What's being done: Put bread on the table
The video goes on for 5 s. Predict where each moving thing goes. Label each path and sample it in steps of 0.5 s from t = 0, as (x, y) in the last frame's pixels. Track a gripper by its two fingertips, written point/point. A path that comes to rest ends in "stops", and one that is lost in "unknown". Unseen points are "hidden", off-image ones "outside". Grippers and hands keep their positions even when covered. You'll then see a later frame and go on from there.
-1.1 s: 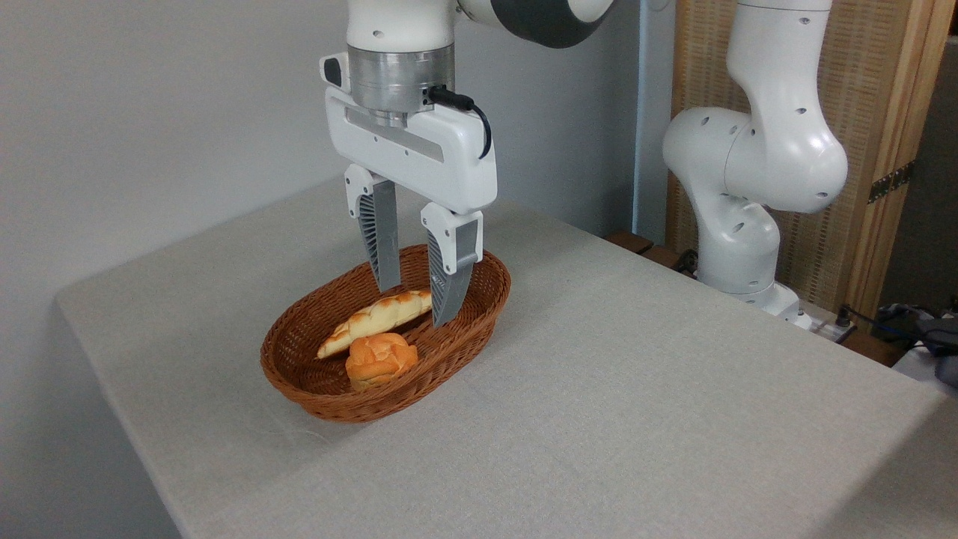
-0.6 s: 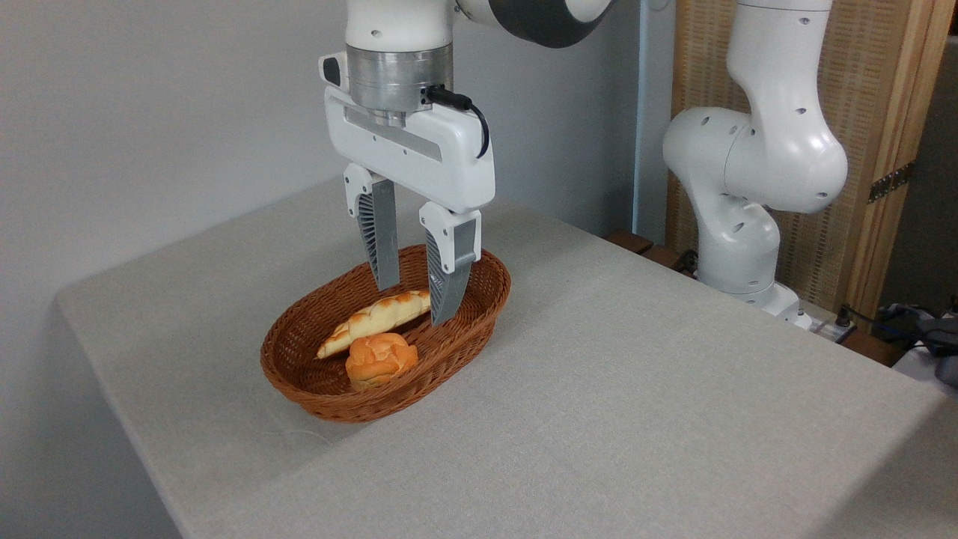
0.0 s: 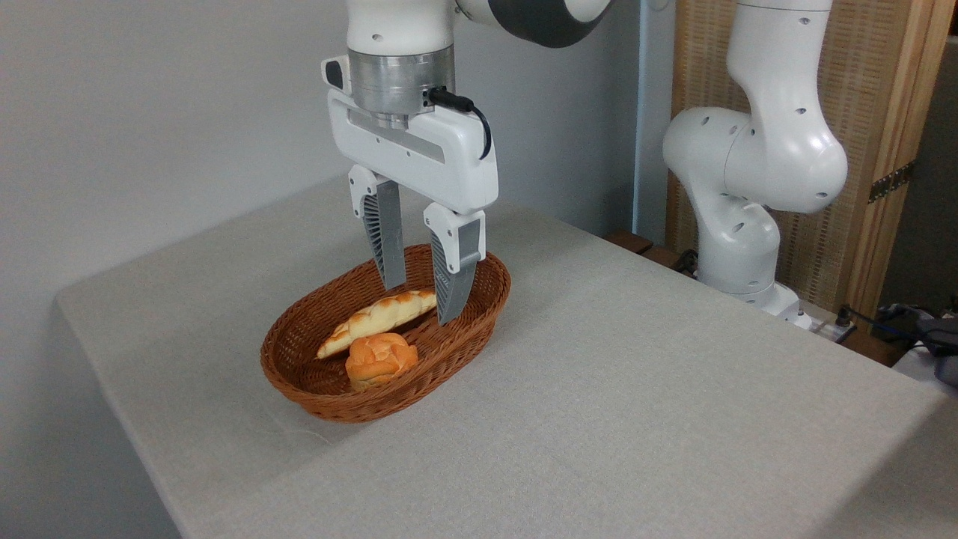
long braided bread: (379, 320) (379, 320) (379, 320) (379, 320) (379, 320) (379, 320) (379, 320) (379, 320) (378, 319) (361, 308) (354, 300)
robot gripper: (395, 287)/(448, 322) (395, 287)/(448, 322) (385, 276)/(433, 310) (376, 264)/(412, 297) (377, 271)/(405, 304) (381, 287)/(407, 321) (384, 296)/(409, 330) (381, 299)/(405, 331) (382, 303)/(401, 325) (369, 289)/(382, 307) (362, 279)/(377, 296)

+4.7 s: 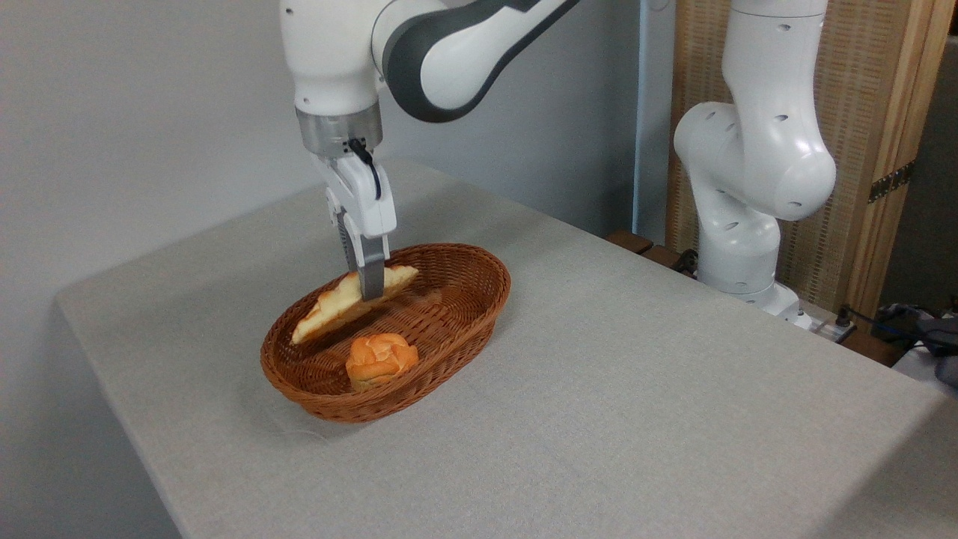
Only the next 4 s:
long braided bread: (352, 301) (356, 299) (398, 335) (431, 365) (443, 385) (461, 414) (484, 439) stops
robot gripper: (359, 281)/(373, 299) (364, 277)/(380, 293) (403, 308)/(427, 328) (433, 334)/(462, 357) (442, 344)/(472, 370) (436, 339)/(473, 375) (419, 324)/(464, 367) (379, 289)/(424, 326) (353, 266)/(398, 299)

